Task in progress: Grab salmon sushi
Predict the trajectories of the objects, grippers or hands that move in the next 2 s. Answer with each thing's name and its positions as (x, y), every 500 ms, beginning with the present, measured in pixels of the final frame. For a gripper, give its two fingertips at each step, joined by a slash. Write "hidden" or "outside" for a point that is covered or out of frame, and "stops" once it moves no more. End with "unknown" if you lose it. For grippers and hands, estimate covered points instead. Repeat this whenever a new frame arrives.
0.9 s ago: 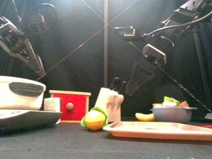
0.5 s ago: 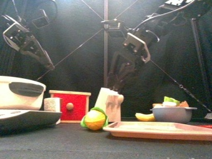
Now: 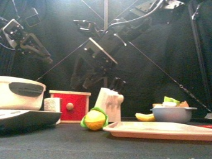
left gripper: (49, 63)/(52, 61) (45, 71)/(47, 69) (44, 73)/(47, 70) stops
right gripper: (73, 88)/(85, 88) (52, 93)/(68, 92) (48, 103)/(65, 101) (41, 110)/(62, 105) (43, 109)/(61, 106)

